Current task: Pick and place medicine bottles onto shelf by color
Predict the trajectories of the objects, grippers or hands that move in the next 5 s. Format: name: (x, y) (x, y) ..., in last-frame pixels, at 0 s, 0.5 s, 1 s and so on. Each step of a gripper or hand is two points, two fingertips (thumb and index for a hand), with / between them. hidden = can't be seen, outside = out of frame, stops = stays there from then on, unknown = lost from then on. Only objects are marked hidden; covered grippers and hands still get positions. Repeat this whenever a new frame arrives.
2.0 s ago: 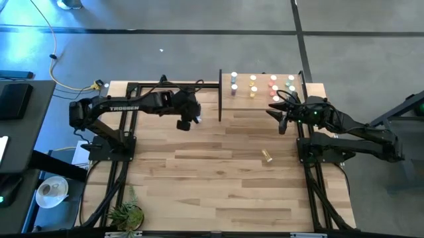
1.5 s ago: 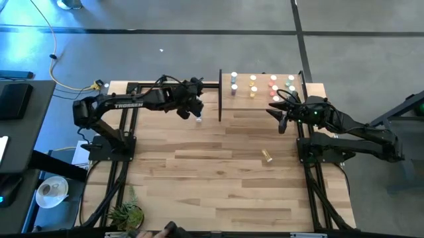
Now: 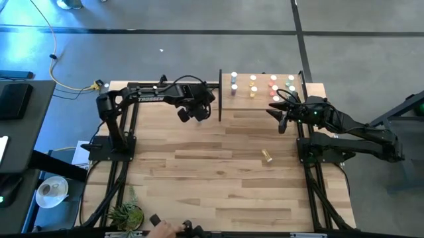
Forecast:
blue bottle with white cap: (198, 120) hidden hidden hidden hidden hidden hidden (207, 128) (212, 125) (218, 121) (224, 117)
human hand: (184, 227)/(165, 221) (186, 227)/(169, 219) (187, 227)/(173, 217) (185, 227)/(171, 219) (181, 230)/(165, 226) (179, 231)/(161, 232) outside outside outside outside outside
robot's left gripper: (205, 107)/(199, 111) (203, 110)/(197, 114) (202, 112)/(196, 114) (201, 113)/(194, 114) (199, 115)/(196, 117) (198, 115)/(196, 118) (200, 119)/(199, 123) (204, 129)/(203, 132) (214, 128)/(214, 132) (226, 120)/(226, 124) (225, 116)/(226, 120)
robot's right gripper: (266, 110)/(268, 105) (266, 110)/(268, 105) (266, 110)/(268, 105) (266, 110)/(268, 105) (266, 110)/(268, 105) (266, 110)/(268, 105) (266, 110)/(268, 106) (264, 114)/(265, 109) (253, 119)/(253, 113) (242, 120)/(242, 114) (231, 118)/(231, 111)

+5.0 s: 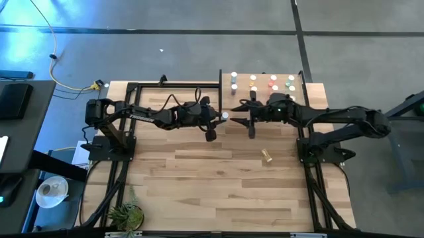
blue bottle with white cap: (224, 117) (223, 117) (224, 117) (224, 117) (225, 116) (227, 114) (230, 112) (237, 109) (243, 107) (243, 104) (238, 102)
robot's left gripper: (225, 116)/(226, 120) (225, 115)/(226, 119) (226, 117)/(227, 121) (226, 116)/(227, 120) (226, 116)/(227, 120) (227, 114)/(228, 120) (226, 113)/(228, 122) (222, 109)/(224, 118) (215, 107)/(217, 116) stops
robot's right gripper: (231, 118)/(231, 111) (224, 119)/(224, 113) (223, 118)/(224, 111) (223, 118)/(224, 111) (224, 117)/(224, 113) (224, 117)/(224, 113) (231, 108)/(232, 104) (251, 96)/(253, 92) (250, 104)/(251, 101) (239, 99)/(240, 96) (233, 98)/(236, 95)

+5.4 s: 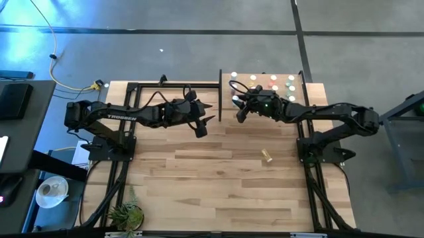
robot's left gripper: (212, 107)/(215, 115) (212, 107)/(215, 115) (212, 107)/(215, 115) (212, 107)/(215, 115) (214, 111)/(216, 120) (224, 121)/(224, 130) (235, 123)/(234, 133) (241, 125)/(240, 134) (233, 121)/(233, 130) (230, 126)/(229, 135) (225, 124)/(225, 133)
robot's right gripper: (233, 99)/(235, 97) (232, 100)/(235, 97) (232, 99)/(235, 95) (232, 98)/(235, 93) (234, 102)/(237, 97) (246, 113)/(248, 107) (255, 123)/(257, 118) (260, 121)/(262, 117) (266, 141)/(269, 138) (266, 151)/(270, 148) (265, 157)/(269, 153)

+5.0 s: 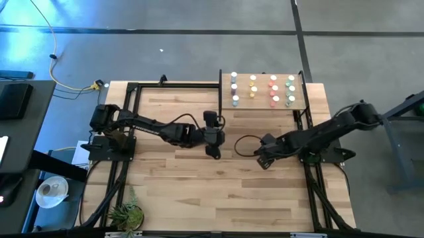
robot's left gripper: (225, 124)/(225, 133) (223, 125)/(223, 133) (218, 128)/(218, 137) (216, 140)/(215, 148) (222, 148)/(223, 154) (228, 143)/(229, 148) (232, 137)/(234, 142) (232, 135)/(234, 140) (233, 135)/(235, 139) (233, 136)/(234, 138) (234, 133)/(235, 136)
robot's right gripper: (265, 157)/(269, 153) (264, 159)/(269, 156) (264, 159)/(266, 158) (251, 159)/(253, 156) (241, 154)/(241, 151) (242, 144)/(241, 142) (240, 136)/(239, 134) (236, 133)/(235, 131) stops

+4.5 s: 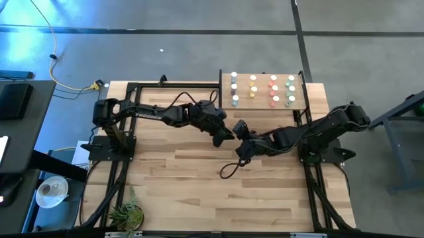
yellow bottle with white cap: (235, 136) hidden hidden (237, 111) (242, 112) (245, 114) (246, 114) (246, 113) (246, 112) (248, 110) (255, 107)
robot's left gripper: (233, 136)/(234, 138) (234, 133)/(235, 136) (233, 124)/(234, 126) (232, 113)/(234, 117) (239, 115)/(240, 119) (244, 116)/(244, 121) (245, 114)/(245, 119) (245, 112)/(246, 117) (245, 111)/(246, 116) (245, 111)/(246, 116) (242, 102)/(244, 111)
robot's right gripper: (236, 133)/(234, 131) (236, 134)/(233, 130) (237, 128)/(235, 123) (244, 112)/(244, 106) (248, 107)/(250, 99) (248, 114)/(248, 106) (248, 115)/(248, 108) (248, 116)/(248, 108) (243, 115)/(243, 111) (244, 115)/(244, 111) (252, 108)/(252, 104)

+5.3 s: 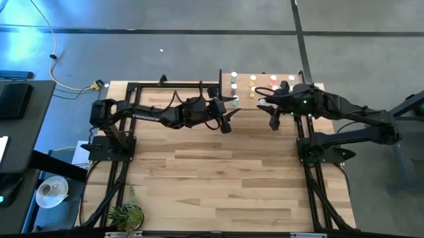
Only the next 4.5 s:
robot's left gripper: (238, 98)/(241, 107) (232, 101)/(234, 111) (229, 103)/(231, 112) (229, 103)/(231, 112) (229, 103)/(231, 112) (229, 103)/(231, 112) (229, 103)/(231, 112) (229, 103)/(231, 112) (224, 102)/(226, 112) (211, 108)/(213, 116)
robot's right gripper: (257, 105)/(259, 101) (256, 103)/(258, 100) (253, 101)/(255, 98) (251, 102)/(253, 99) (252, 101)/(254, 99) (251, 102)/(255, 98) (251, 101)/(255, 97) (255, 97)/(259, 93) (258, 98)/(261, 93) (258, 121)/(259, 116)

